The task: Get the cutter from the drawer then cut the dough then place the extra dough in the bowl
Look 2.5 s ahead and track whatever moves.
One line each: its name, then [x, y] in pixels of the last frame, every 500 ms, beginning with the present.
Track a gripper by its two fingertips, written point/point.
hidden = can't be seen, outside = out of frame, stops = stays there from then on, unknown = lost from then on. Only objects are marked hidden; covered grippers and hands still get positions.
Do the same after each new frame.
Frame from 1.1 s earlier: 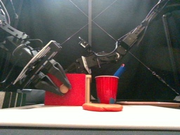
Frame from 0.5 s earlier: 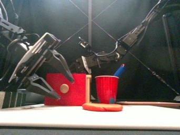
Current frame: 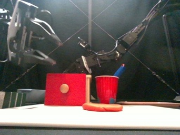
left gripper: [61, 45]/[55, 63] [54, 25]/[56, 37] [50, 21]/[52, 32] [47, 20]/[50, 30] [45, 20]/[49, 30] [43, 20]/[48, 30]
right gripper: [59, 77]/[60, 79] [59, 61]/[61, 63] [66, 65]/[70, 69] [68, 70]/[72, 74] [67, 76]/[72, 79] [67, 80]/[72, 83]

